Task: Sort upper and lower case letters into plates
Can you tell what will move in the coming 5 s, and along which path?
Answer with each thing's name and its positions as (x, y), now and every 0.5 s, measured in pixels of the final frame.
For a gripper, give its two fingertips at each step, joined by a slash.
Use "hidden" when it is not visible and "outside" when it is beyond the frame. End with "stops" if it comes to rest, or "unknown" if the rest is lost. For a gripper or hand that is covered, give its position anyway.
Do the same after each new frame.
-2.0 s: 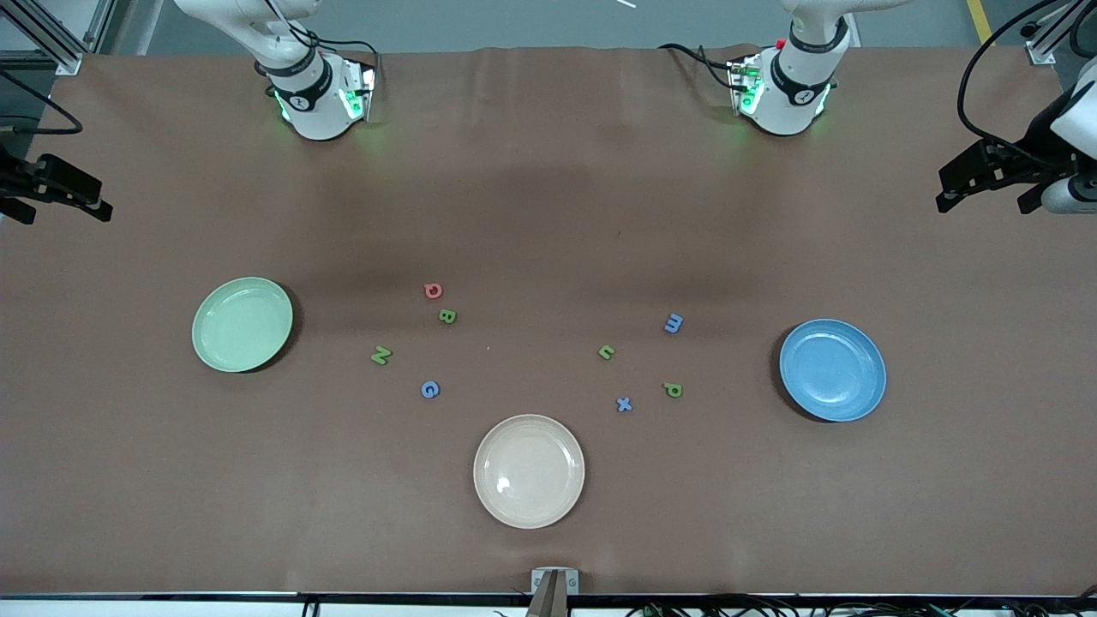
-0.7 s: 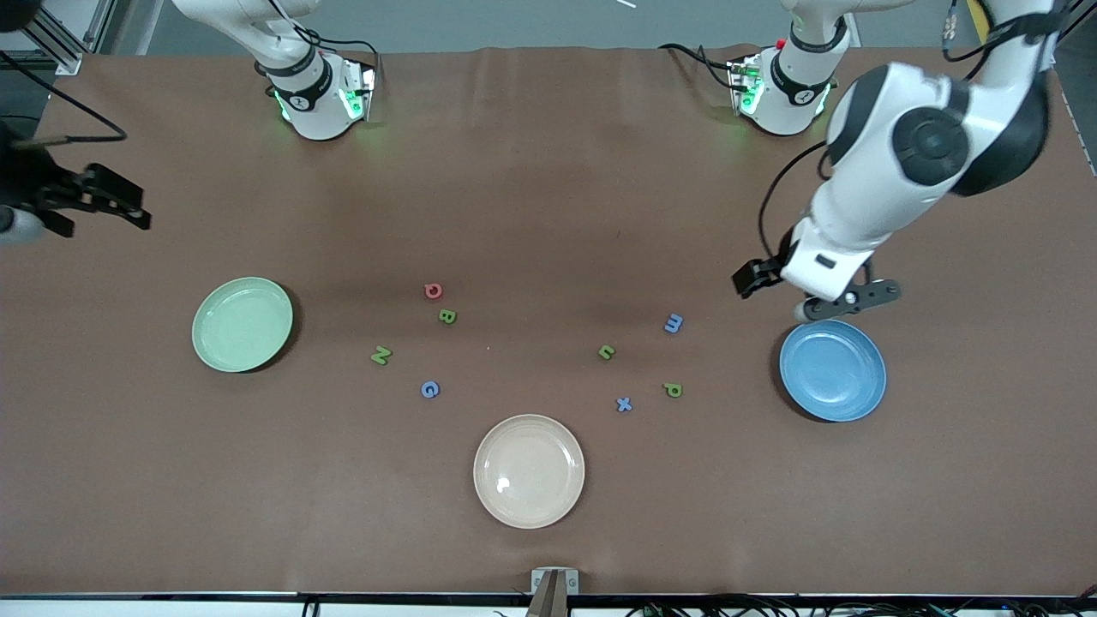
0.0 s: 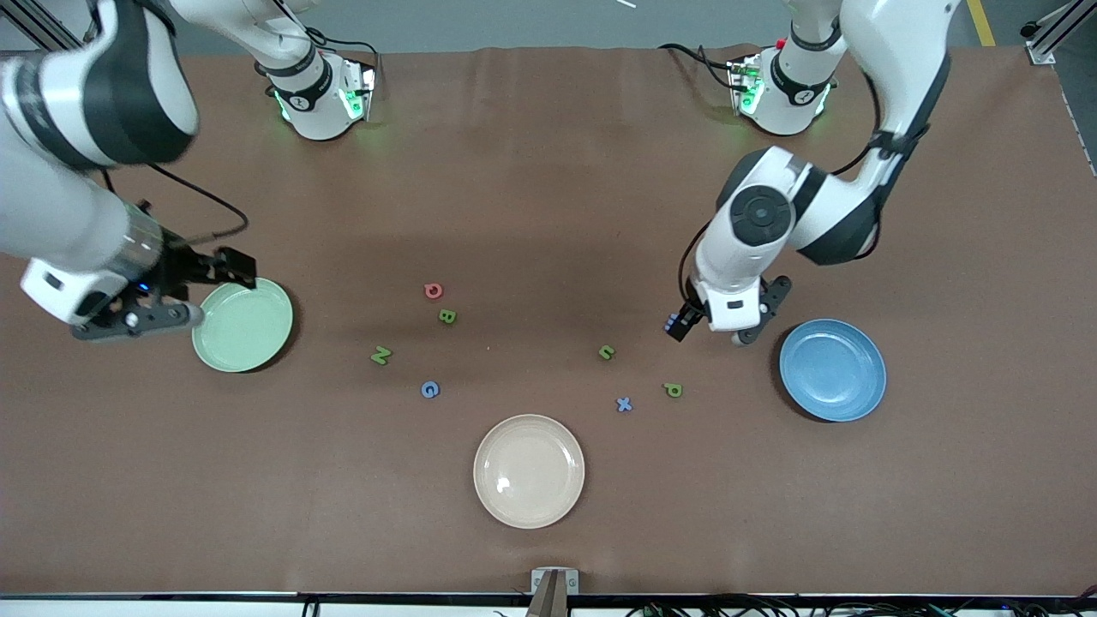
green letter N: (381, 355) (381, 355) (381, 355) hidden hidden hidden hidden hidden hidden hidden (243, 326)
blue letter m: (674, 322) (674, 322) (674, 322) hidden hidden hidden hidden (825, 365) (825, 361) hidden (825, 360)
robot's left gripper: (678, 332)/(705, 294) (672, 336)/(691, 299) (676, 334)/(695, 304) (667, 336)/(687, 309) (667, 334)/(684, 311) (667, 332)/(681, 313) (684, 351)/(695, 337) (793, 383)/(806, 370) (827, 373)/(848, 352) (751, 394)/(778, 362) (667, 402)/(688, 375)
robot's right gripper: (193, 295)/(255, 285) (307, 329)/(356, 334) (344, 345)/(386, 355) (359, 348)/(392, 359) (369, 354)/(394, 362) (374, 356)/(389, 361) (329, 343)/(346, 346) (211, 339)/(227, 338) (220, 336)/(235, 334) (231, 330)/(246, 329) (226, 327)/(255, 324)

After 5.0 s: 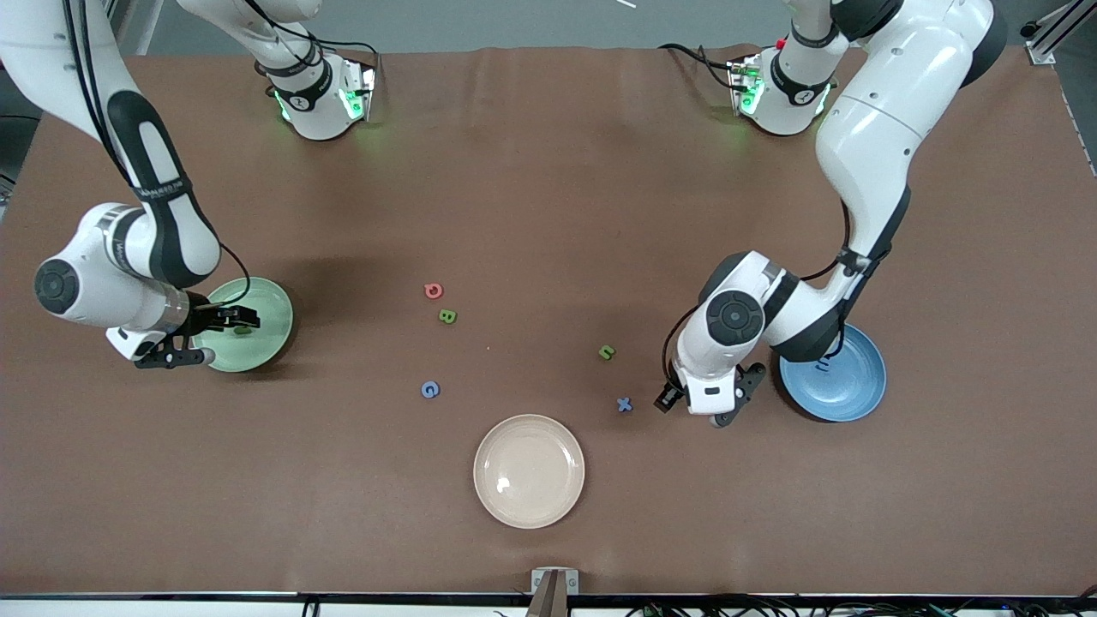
robot's left gripper: (665, 402)/(686, 375) (666, 398)/(682, 376) (697, 403)/(705, 391) (806, 389)/(817, 379) (824, 375)/(842, 360) (722, 382)/(752, 354) (652, 391)/(676, 372) (621, 417)/(642, 398) (613, 410)/(632, 391) (619, 404)/(634, 389) (666, 414)/(673, 404)
robot's right gripper: (223, 327)/(256, 323) (281, 334)/(328, 336) (369, 364)/(414, 370) (400, 383)/(443, 390) (417, 384)/(452, 388) (423, 388)/(443, 391) (420, 390)/(436, 392) (311, 352)/(329, 353) (219, 334)/(236, 333) (239, 326)/(255, 324) (250, 320)/(265, 319)

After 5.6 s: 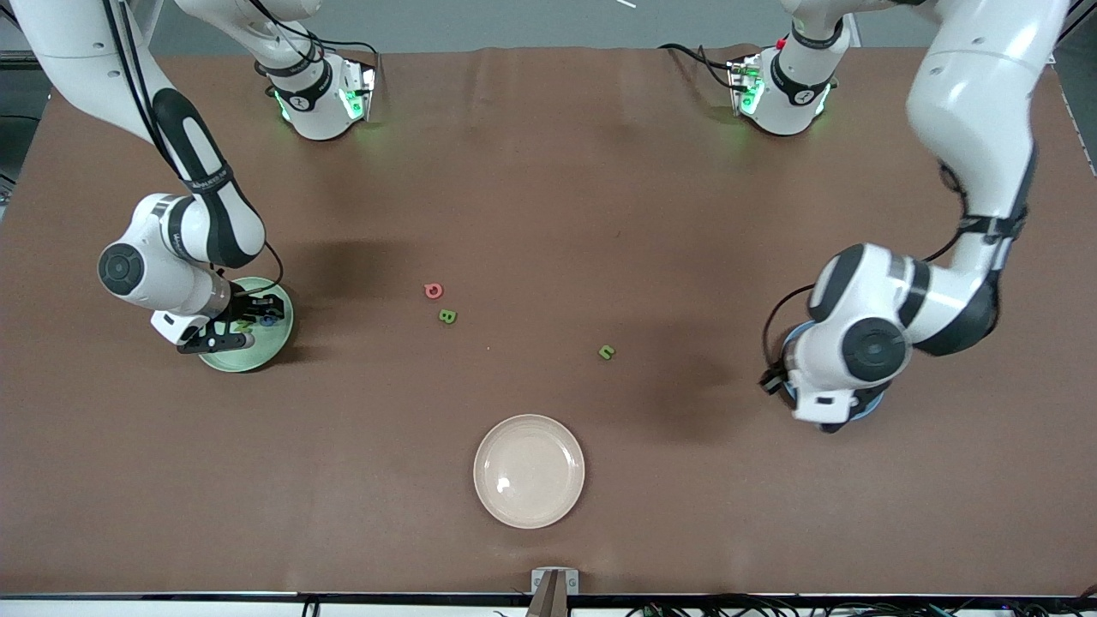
green letter u: (605, 353) (605, 353) (605, 353) hidden hidden hidden hidden hidden hidden hidden (838, 365)
robot's left gripper: (777, 368)/(787, 360) (806, 356)/(824, 344) (717, 354)/(755, 326) (611, 352)/(638, 326) (603, 362)/(622, 342) (602, 359)/(611, 349) (656, 383)/(665, 374) (767, 368)/(778, 360) (830, 364)/(848, 353) (848, 372)/(897, 350) (912, 317)/(980, 300)
robot's right gripper: (254, 317)/(280, 314) (229, 290)/(278, 282) (351, 278)/(404, 279) (409, 303)/(456, 308) (427, 303)/(470, 310) (432, 310)/(472, 319) (440, 314)/(470, 321) (445, 316)/(461, 320) (421, 304)/(438, 308) (273, 303)/(291, 304) (217, 312)/(233, 310)

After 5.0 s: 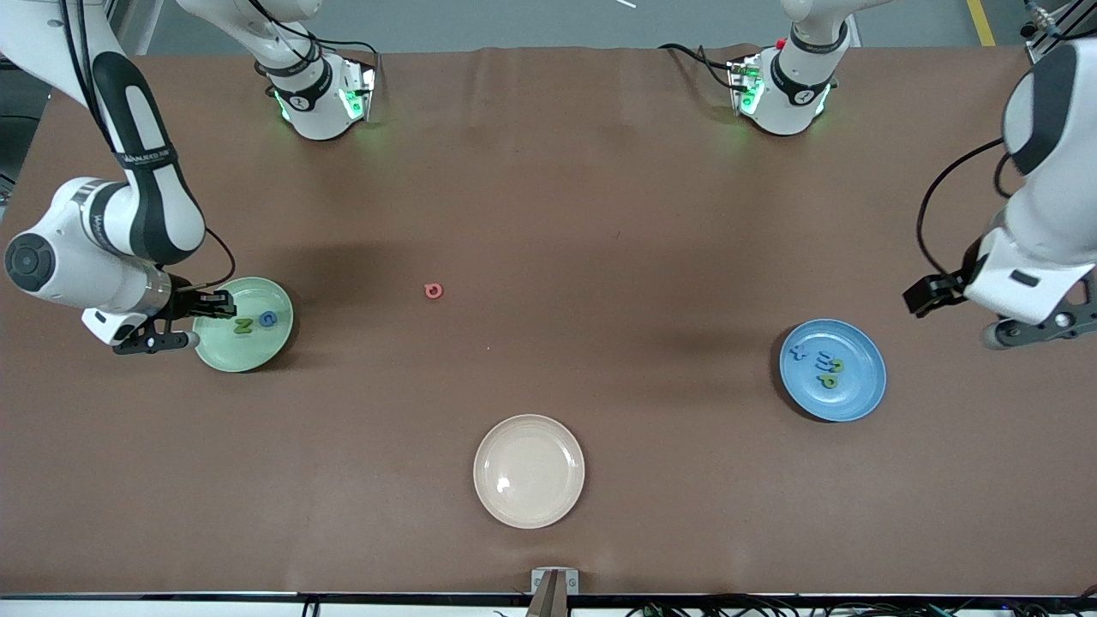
robot's left gripper: (919, 312)/(990, 296) (959, 246)/(1041, 237) (963, 184)/(1041, 177) (969, 191)/(1044, 183) (957, 203)/(1030, 197) (952, 202)/(1026, 196) (952, 213)/(1025, 206) (953, 214)/(1026, 207) (953, 218)/(1025, 212) stops
robot's right gripper: (217, 313)/(233, 311) (234, 306)/(249, 304) (238, 306)/(253, 304) (244, 306)/(260, 304) (227, 303)/(268, 297) (309, 279)/(355, 278) (380, 274)/(425, 279) (404, 281)/(445, 289) (408, 287)/(446, 295) (422, 286)/(450, 292) (428, 289)/(446, 292)

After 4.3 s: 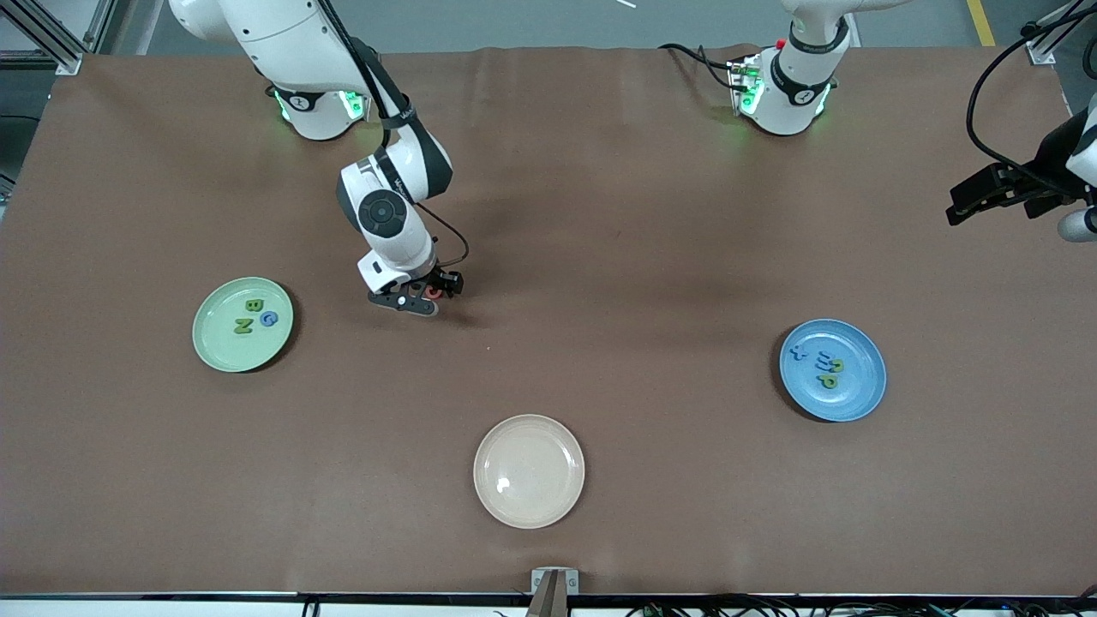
red letter Q: (434, 291) (434, 291) (433, 291) (350, 267) (209, 301) (194, 329) (209, 325) (218, 320) stops
robot's left gripper: (952, 220)/(1024, 213) (949, 222)/(1020, 216) (947, 223)/(1018, 216) (941, 223)/(1012, 217) (937, 224)/(1008, 219) (936, 224)/(1007, 219) (929, 224)/(1000, 219) stops
robot's right gripper: (416, 285)/(451, 292) (425, 288)/(448, 293) (427, 289)/(445, 293) (341, 260)/(363, 262) (199, 300)/(221, 298) (182, 331)/(202, 326) (201, 327)/(221, 322) (208, 319)/(227, 314) (216, 319)/(234, 314) (195, 320)/(235, 309) (175, 277)/(226, 271)

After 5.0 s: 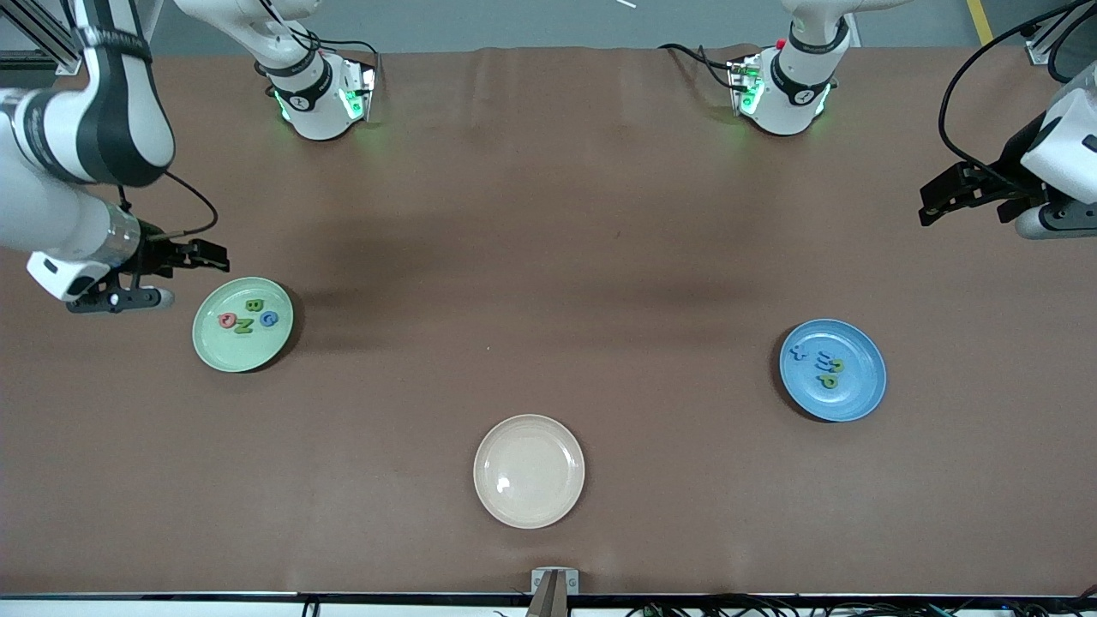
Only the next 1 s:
robot's right gripper: (174, 273)/(226, 267) (86, 239)/(152, 232) (11, 229)/(89, 223)

